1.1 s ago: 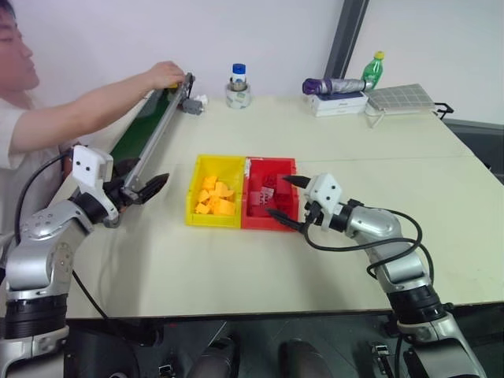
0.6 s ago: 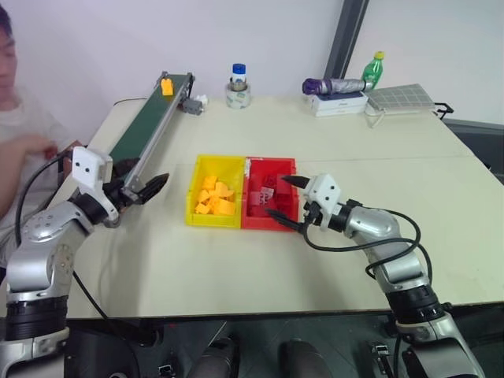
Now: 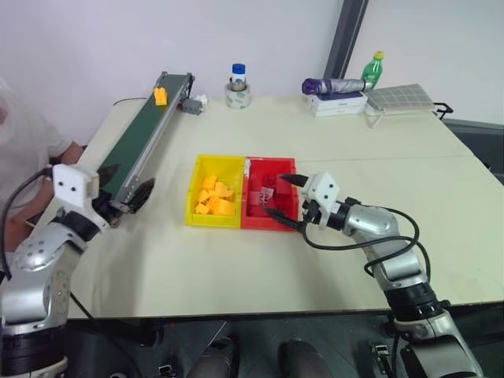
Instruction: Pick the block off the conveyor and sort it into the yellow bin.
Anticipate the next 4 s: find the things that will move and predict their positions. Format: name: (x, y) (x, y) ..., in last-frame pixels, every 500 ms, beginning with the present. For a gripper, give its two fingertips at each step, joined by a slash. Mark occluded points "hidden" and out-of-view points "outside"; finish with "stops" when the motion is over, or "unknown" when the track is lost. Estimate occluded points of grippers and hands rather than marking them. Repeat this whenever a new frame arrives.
yellow toy block: (161, 96) (158, 105) (150, 115) (142, 126) (134, 137) (126, 149) (126, 155) (164, 155) (210, 157)
left gripper: (120, 164)/(154, 178) (60, 190)/(107, 190) (66, 188)/(109, 185) (78, 154)/(120, 154) (95, 143)/(131, 144) (106, 150)/(135, 151) (115, 155)/(137, 156) (153, 153)/(171, 155) (201, 152)/(218, 157)

